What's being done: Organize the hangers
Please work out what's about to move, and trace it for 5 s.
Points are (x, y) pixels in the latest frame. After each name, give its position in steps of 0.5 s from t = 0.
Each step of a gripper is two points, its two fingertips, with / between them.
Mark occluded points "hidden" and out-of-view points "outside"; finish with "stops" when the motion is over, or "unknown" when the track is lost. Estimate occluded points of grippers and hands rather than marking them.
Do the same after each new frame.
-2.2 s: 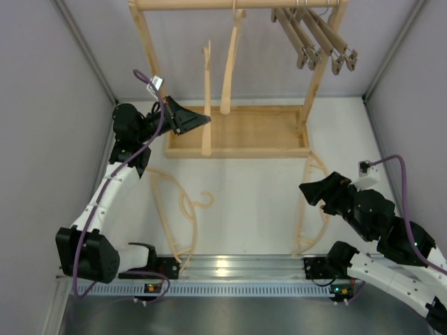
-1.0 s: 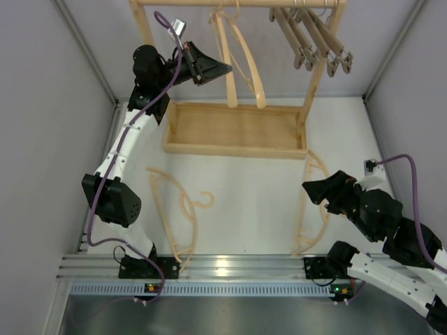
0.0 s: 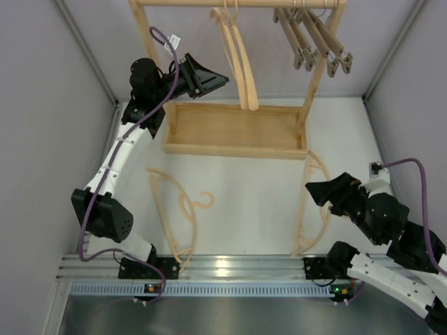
beige plastic hanger: (316, 204) (316, 204) (316, 204) (316, 204) (316, 204) (316, 204) (314, 204) (309, 204) (306, 205) (294, 208) (289, 209)
robot's left gripper: (224, 81)/(228, 78) (204, 133)/(212, 131) (259, 214)/(273, 222) (299, 229)/(310, 242) (303, 236)/(311, 250) (307, 235)/(314, 249) (307, 236)/(312, 246) (295, 237)/(300, 246) (293, 241)/(293, 241) (274, 245)/(274, 245) (266, 243)/(272, 254)
robot's right gripper: (308, 183)/(324, 189) (309, 183)/(325, 190) (318, 178)/(334, 184) (323, 176)/(340, 182) (324, 176)/(341, 183) (325, 177)/(341, 184) (325, 177)/(341, 184) (324, 178)/(341, 185) (322, 177)/(339, 184) (321, 178)/(338, 185) (317, 180)/(335, 187)

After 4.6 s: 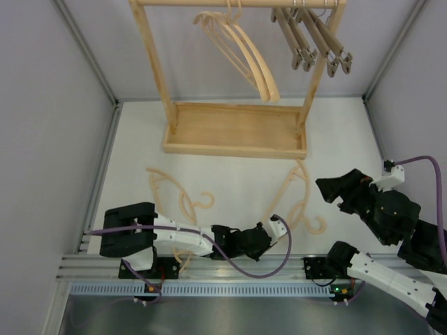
beige plastic hanger: (290, 209) (288, 209) (290, 210) (287, 212) (286, 206) (258, 179) (223, 142) (203, 106) (207, 72) (207, 53) (208, 48)
robot's left gripper: (269, 245)/(269, 245) (268, 243)/(274, 254) (273, 245)/(276, 251) (274, 249)/(274, 249) (270, 243)/(271, 243) (255, 227)/(255, 227) (222, 176)/(222, 176) (213, 136)/(213, 136) (218, 103)/(219, 103) (214, 76)/(215, 76) (219, 68)/(219, 67)

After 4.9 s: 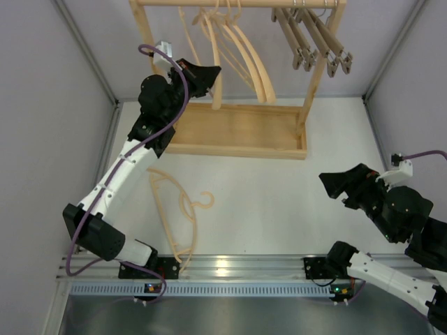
beige plastic hanger: (236, 48) (237, 48) (236, 50) (235, 53) (227, 56) (228, 56) (220, 56) (219, 54) (217, 53) stops
beige plastic hanger: (207, 47) (212, 49) (229, 50) (227, 54) (222, 56) (222, 56) (214, 56) (213, 54) (212, 53) stops
beige plastic hanger: (180, 214) (180, 214) (180, 214) (180, 214) (180, 214) (180, 214) (180, 214) (190, 211) (202, 208) (213, 193) (210, 169)
robot's left gripper: (218, 67)/(218, 67) (221, 71)/(221, 71) (212, 86)/(217, 84) (189, 143)/(197, 141) (193, 212)/(207, 212) (180, 237)/(196, 236) (186, 245)/(202, 245) (199, 245)/(202, 245) (206, 243)/(206, 243) (229, 213)/(230, 213) (219, 190)/(219, 190)
robot's right gripper: (322, 173)/(340, 180) (324, 173)/(342, 180) (326, 174)/(343, 180) (323, 180)/(341, 186) (310, 187)/(329, 192) (306, 189)/(325, 194) (307, 189)/(325, 193) (307, 190)/(325, 194) (308, 190)/(325, 194) (310, 185)/(328, 189) (307, 181)/(326, 185)

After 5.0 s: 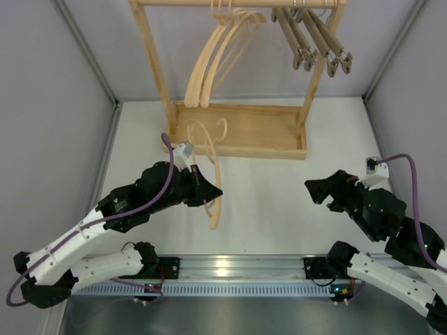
beige plastic hanger: (217, 50) (217, 50) (213, 49) (215, 49) (214, 50) (217, 52) (220, 56) (231, 56) (238, 53) (239, 54) (234, 55)
beige plastic hanger: (212, 50) (212, 50) (209, 49) (210, 49) (209, 50) (211, 52) (215, 56) (223, 56) (229, 53) (230, 54) (227, 55)
beige plastic hanger: (210, 169) (209, 164) (206, 155) (199, 138) (193, 130) (198, 132) (200, 121) (196, 71) (200, 54) (213, 54) (212, 54)
robot's left gripper: (220, 192)/(221, 191) (217, 184)/(217, 184) (212, 169)/(212, 169) (207, 151)/(207, 150) (198, 140)/(198, 140) (202, 143)/(202, 142) (203, 138)/(203, 138) (201, 91)/(201, 91) (204, 71)/(204, 70) (218, 68)/(218, 68) (219, 70)/(219, 70)

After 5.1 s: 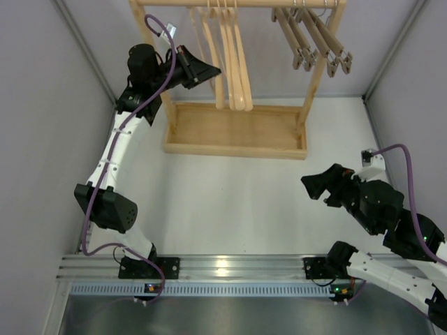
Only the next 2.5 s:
beige plastic hanger: (233, 56) (228, 56) (224, 56) (222, 56) stops
beige plastic hanger: (226, 56) (222, 56) (217, 56) (216, 56) (214, 56) (211, 56)
beige plastic hanger: (212, 54) (214, 56) (208, 57) (207, 57) (205, 57) (201, 57)
robot's left gripper: (218, 70)/(219, 70) (213, 78)/(217, 75) (195, 92)/(204, 88) (171, 148)/(183, 148) (168, 180)/(181, 180) (165, 180)/(180, 180)

